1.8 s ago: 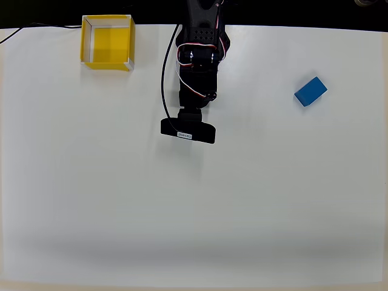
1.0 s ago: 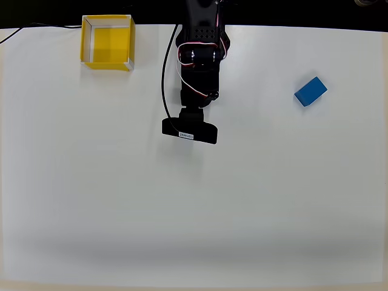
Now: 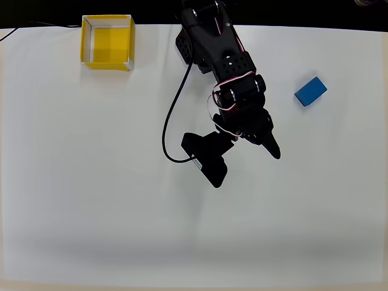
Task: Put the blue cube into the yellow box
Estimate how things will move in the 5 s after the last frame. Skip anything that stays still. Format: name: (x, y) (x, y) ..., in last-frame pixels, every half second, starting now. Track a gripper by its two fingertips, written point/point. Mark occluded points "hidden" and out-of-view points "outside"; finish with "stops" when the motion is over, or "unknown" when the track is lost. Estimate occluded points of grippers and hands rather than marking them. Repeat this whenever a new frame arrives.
blue cube: (310, 92) (310, 92) (310, 92) (310, 92) (310, 92) (310, 92) (310, 92) (311, 93) (311, 101) (302, 134) (225, 172)
gripper: (243, 138)/(273, 158) (278, 113)/(307, 137) (296, 92)/(327, 111) (301, 80)/(333, 101) (300, 81)/(330, 102) (298, 83)/(324, 100) (299, 86)/(320, 100) (298, 88)/(310, 97) (299, 93)/(312, 101) (297, 128)/(313, 134) (221, 173)/(236, 182)

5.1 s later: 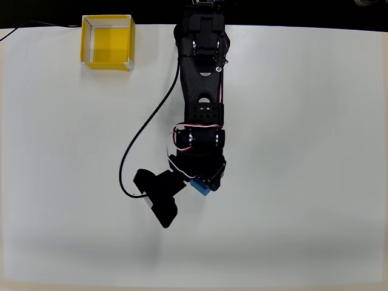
blue cube: (207, 180) (146, 123) (99, 74) (105, 53) (109, 37) (112, 40) (113, 42) stops
gripper: (202, 176)/(216, 187) (109, 132)/(115, 148) (93, 62)/(92, 79) (102, 43)/(100, 60) (103, 29)/(102, 45) (106, 31)/(104, 47) (110, 35)/(109, 50) (114, 30)/(112, 54) (108, 20)/(106, 47) (104, 51)/(113, 80) (157, 119)/(183, 132)

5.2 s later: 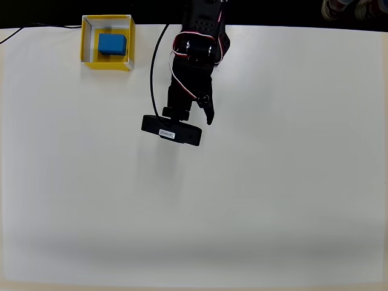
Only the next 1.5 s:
gripper: (182, 121)/(204, 126) (194, 114)/(197, 114) (195, 107)/(195, 107) (195, 107)/(195, 107)

